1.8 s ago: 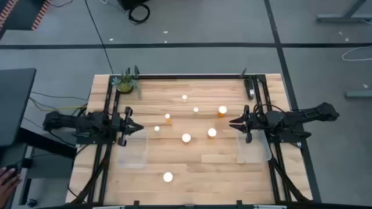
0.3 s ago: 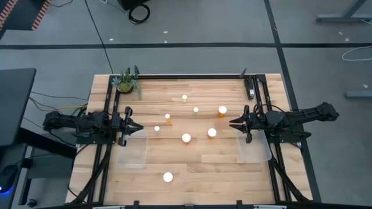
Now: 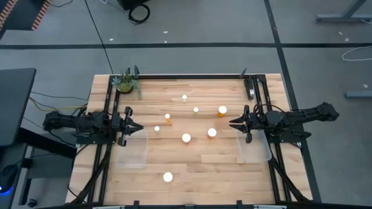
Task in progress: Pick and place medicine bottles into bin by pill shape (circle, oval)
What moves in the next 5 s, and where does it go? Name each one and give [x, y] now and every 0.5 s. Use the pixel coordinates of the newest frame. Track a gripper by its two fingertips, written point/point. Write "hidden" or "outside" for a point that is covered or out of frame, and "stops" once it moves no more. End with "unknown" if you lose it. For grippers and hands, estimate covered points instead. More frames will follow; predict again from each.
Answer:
robot's left gripper: [144, 127]/[144, 128] [145, 130]/[144, 131] [146, 128]/[146, 128] [150, 120]/[151, 121] [153, 118]/[154, 119] [160, 118]/[161, 119] [162, 115]/[165, 120] [162, 112]/[167, 119] [165, 113]/[169, 119] stops

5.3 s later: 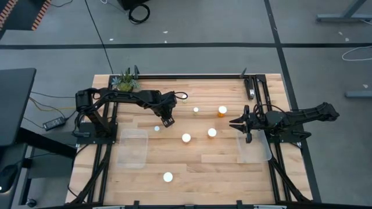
robot's left gripper: [167, 115]/[169, 118] [165, 115]/[167, 119] [162, 119]/[164, 123] [160, 125]/[162, 129] [155, 138]/[157, 142] [145, 141]/[147, 145] [135, 141]/[137, 145] [129, 139]/[132, 143] [127, 135]/[130, 139] [129, 134]/[133, 138] [131, 135]/[135, 138]

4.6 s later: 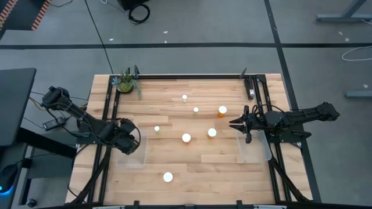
robot's left gripper: [129, 134]/[133, 137] [131, 135]/[135, 138] [129, 138]/[133, 141] [128, 137]/[132, 140] [127, 136]/[132, 140] [128, 135]/[133, 140] [131, 133]/[136, 138] [141, 133]/[145, 139] [144, 137]/[148, 141] [151, 132]/[154, 137] [156, 127]/[159, 133]

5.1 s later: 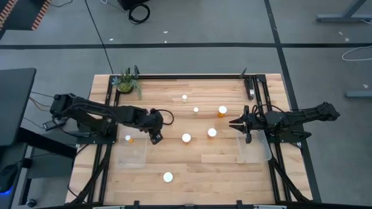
robot's left gripper: [156, 126]/[159, 132] [155, 123]/[160, 131] [156, 124]/[160, 132] [157, 128]/[160, 134] [158, 129]/[160, 134] [158, 130]/[160, 134] [157, 137]/[158, 141] [149, 141]/[151, 145] [140, 142]/[141, 146] stops

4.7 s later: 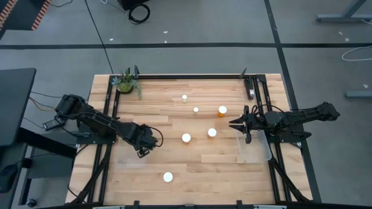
robot's left gripper: [138, 140]/[140, 144] [140, 142]/[142, 145] [140, 142]/[142, 145] [137, 140]/[141, 146] [137, 138]/[141, 145] [141, 135]/[144, 142] [151, 135]/[154, 142] [159, 133]/[162, 139] [168, 132]/[170, 139] [173, 133]/[175, 139] [176, 134]/[176, 140]

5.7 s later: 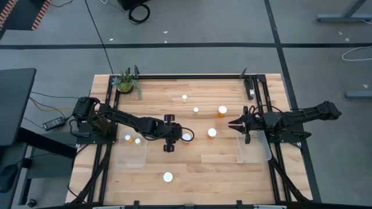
robot's left gripper: [178, 130]/[178, 136] [183, 126]/[181, 132] stops
robot's right gripper: [228, 126]/[228, 123] [228, 124]/[228, 121] [227, 115]/[229, 112] [221, 113]/[224, 108] [218, 109]/[223, 101] [217, 107]/[223, 100] [218, 109]/[223, 102] [218, 112]/[223, 105] [220, 114]/[225, 107] [223, 116]/[227, 110] [225, 119]/[230, 113]

